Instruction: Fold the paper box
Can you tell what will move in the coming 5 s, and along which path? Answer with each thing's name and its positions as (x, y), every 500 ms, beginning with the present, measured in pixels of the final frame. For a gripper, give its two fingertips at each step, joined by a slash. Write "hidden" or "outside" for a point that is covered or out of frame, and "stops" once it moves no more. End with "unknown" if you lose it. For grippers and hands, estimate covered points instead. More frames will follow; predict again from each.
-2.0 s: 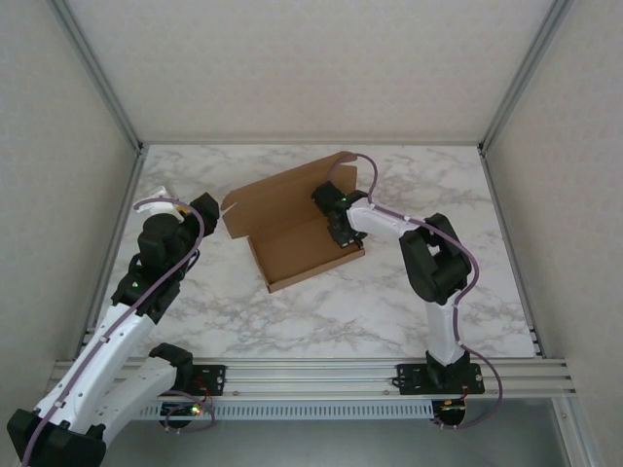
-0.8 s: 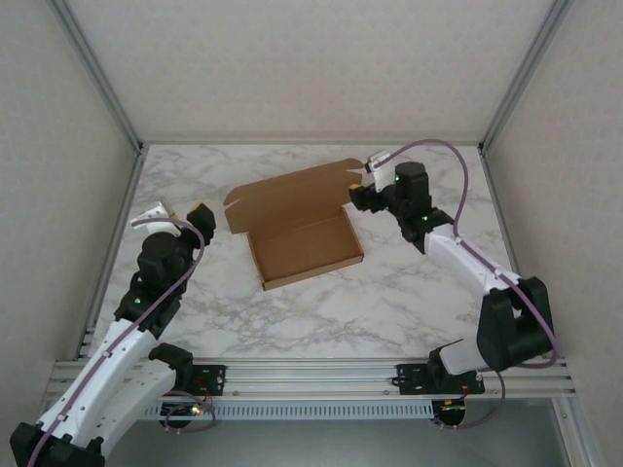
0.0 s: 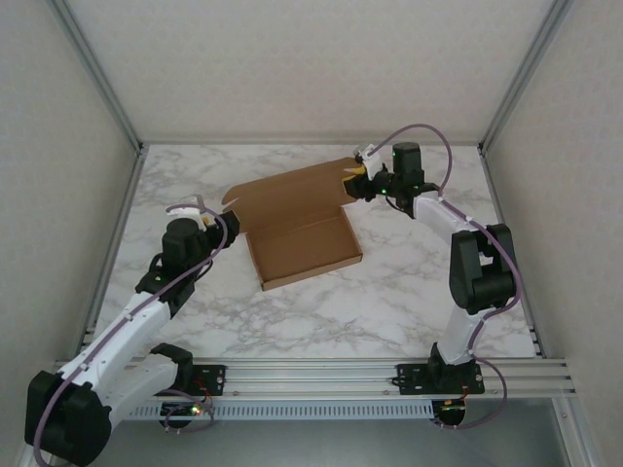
brown cardboard box: (297, 224) (293, 218) (290, 213) (288, 212) (286, 213) (287, 210) (288, 210) (290, 213) (292, 211) (294, 224) (297, 232)
robot's left gripper: (206, 218)/(229, 212) (233, 210)/(250, 207) (209, 190)/(233, 189) (203, 174)/(233, 182) (220, 168)/(243, 180) (237, 170)/(247, 178) (243, 178)/(249, 183) (239, 195)/(240, 195) (239, 195)/(240, 196) (241, 211)/(242, 211) (243, 221)/(243, 221)
robot's right gripper: (343, 181)/(350, 175) (346, 185)/(349, 183) (346, 191)/(349, 188) (343, 191)/(345, 188) (338, 197)/(340, 195) (338, 196)/(339, 194) (341, 191)/(342, 190) (340, 186)/(340, 186) (343, 179)/(343, 179) (343, 190)/(343, 190) (346, 199)/(346, 199)

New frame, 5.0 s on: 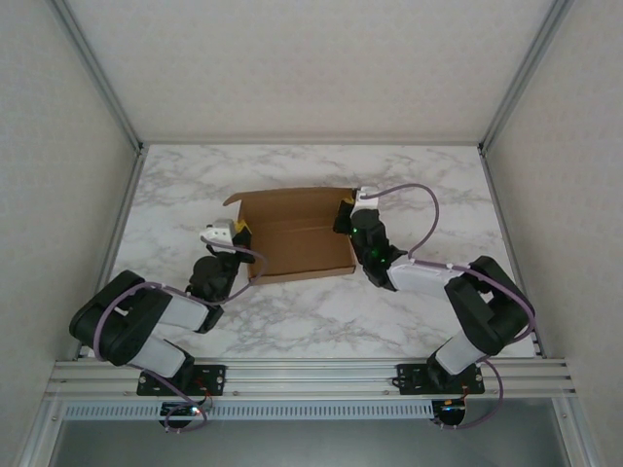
brown cardboard box: (297, 233) (299, 231) (301, 228) (304, 232) (306, 236) stops
robot's left gripper: (243, 221)/(244, 221) (250, 219)/(250, 219) (252, 214)/(252, 214) (252, 231)/(252, 231) (252, 242)/(252, 242) (256, 236)/(257, 236) (252, 233)/(252, 233) (252, 232)/(252, 232) (255, 232)/(262, 232) (248, 231)/(274, 231) (243, 250)/(263, 249)
robot's right gripper: (347, 200)/(347, 200) (352, 202)/(352, 202) (350, 198)/(350, 198) (352, 207)/(352, 207) (349, 214)/(368, 216) (360, 231)/(382, 233) (343, 237)/(366, 235) (341, 242)/(358, 238) (334, 201)/(334, 201) (335, 219)/(335, 219) (335, 221)/(337, 221)

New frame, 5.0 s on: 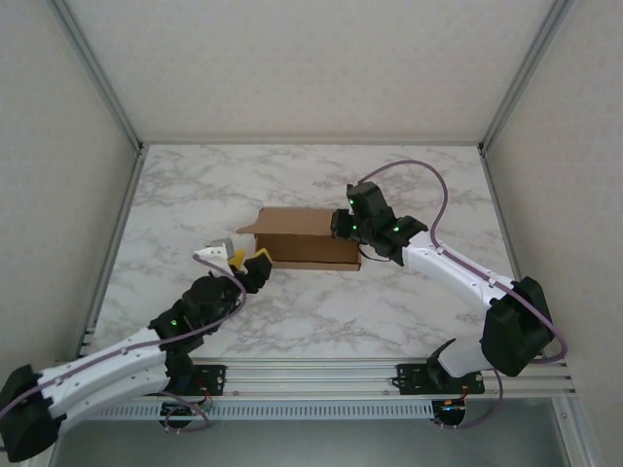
robot's left gripper: (243, 249)/(264, 249) (218, 202)/(249, 191) (231, 239)/(255, 226) (241, 245)/(259, 234) (247, 244)/(261, 235) (248, 241)/(261, 232) (243, 225)/(263, 217) (260, 229)/(266, 226) (260, 227)/(262, 226) stops
robot's right gripper: (335, 221)/(337, 221) (335, 236)/(338, 236) (333, 247)/(340, 249) (354, 227)/(368, 232) (352, 239)/(362, 242) (353, 237)/(360, 240) (357, 221)/(374, 231) (349, 227)/(364, 239) (354, 223)/(370, 238) (348, 226)/(362, 241) (340, 226)/(349, 241)

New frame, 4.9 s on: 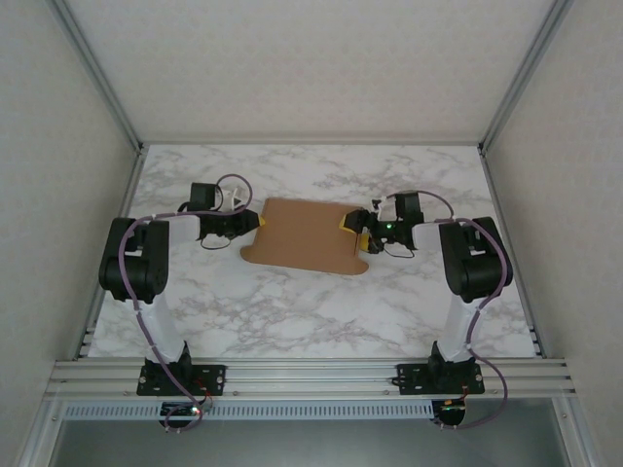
brown cardboard box: (307, 236) (309, 233) (313, 236) (313, 240) (313, 243) (313, 242) (314, 241) (312, 244) (311, 247) (311, 249) (315, 236)
robot's left gripper: (260, 225)/(261, 224) (246, 227)/(255, 223) (278, 221)/(296, 230) (289, 242)/(303, 258) (293, 244)/(306, 260) (296, 240)/(309, 255) (295, 241)/(308, 256) (293, 247)/(306, 263) (293, 250)/(305, 267) (298, 253)/(310, 271) (303, 241)/(315, 256)
robot's right gripper: (340, 226)/(350, 241) (342, 228)/(348, 238) (348, 231)/(354, 242) (346, 236)/(352, 247) (344, 236)/(351, 246) (346, 233)/(353, 244) (346, 234)/(353, 245) (344, 238)/(351, 249) (342, 241)/(349, 252) (341, 242)/(348, 253) (346, 235)/(353, 246)

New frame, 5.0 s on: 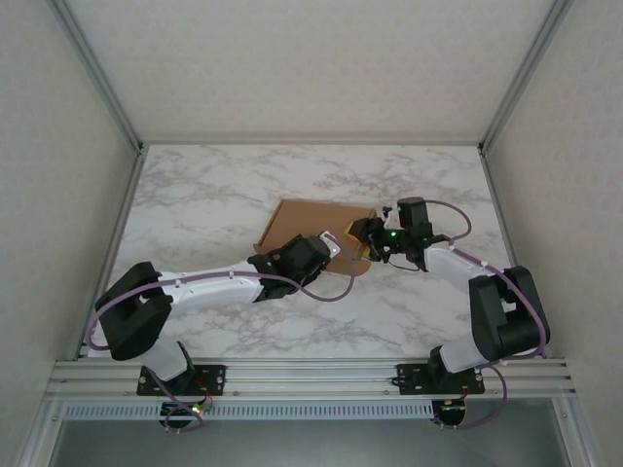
brown cardboard box: (315, 236) (317, 242) (319, 248) (317, 245) (313, 229) (309, 218) (303, 232) (307, 257) (311, 264) stops
robot's left gripper: (303, 241)/(315, 256) (303, 244)/(313, 264) (313, 253)/(319, 274) (314, 255)/(321, 281) (302, 229)/(316, 252) (303, 223)/(309, 233) (298, 227)/(304, 240) (302, 265)/(305, 282) (315, 253)/(321, 281) (314, 229)/(324, 256) (286, 205)/(308, 229)
robot's right gripper: (346, 235)/(353, 246) (345, 238)/(352, 250) (349, 244)/(356, 256) (349, 242)/(355, 255) (349, 227)/(352, 241) (351, 218)/(353, 236) (366, 218)/(373, 241) (382, 232)/(401, 248) (374, 236)/(394, 250) (372, 228)/(392, 239) (383, 233)/(400, 227)

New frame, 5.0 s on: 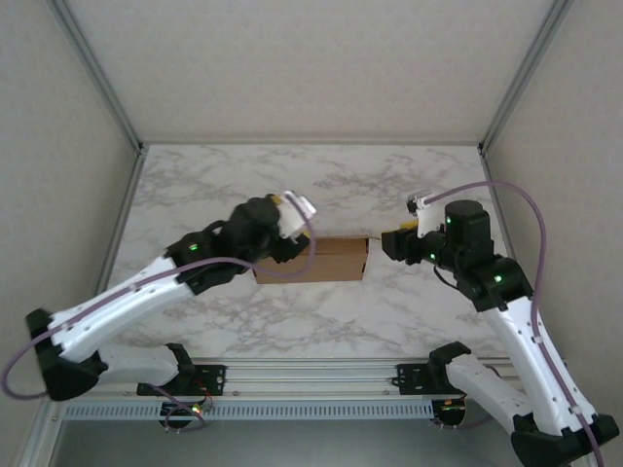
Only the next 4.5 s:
brown cardboard box: (311, 260) (311, 260) (311, 260) (311, 259) (312, 253) (312, 239) stops
robot's left gripper: (284, 204)/(306, 228) (229, 226)/(256, 240) (233, 235)/(256, 250) (226, 239)/(244, 251) (245, 241)/(246, 242) (250, 230)/(251, 230) (261, 230)/(261, 230) (260, 229)/(261, 229) (260, 229)/(260, 229) (255, 224)/(255, 224)
robot's right gripper: (383, 233)/(400, 227) (378, 250)/(390, 235) (377, 248)/(389, 232) (373, 242)/(380, 234) (373, 237)/(375, 234) (371, 229)/(374, 227) (376, 227)/(376, 227) (373, 224)/(373, 224) (374, 222)/(374, 222) (375, 218)/(375, 218)

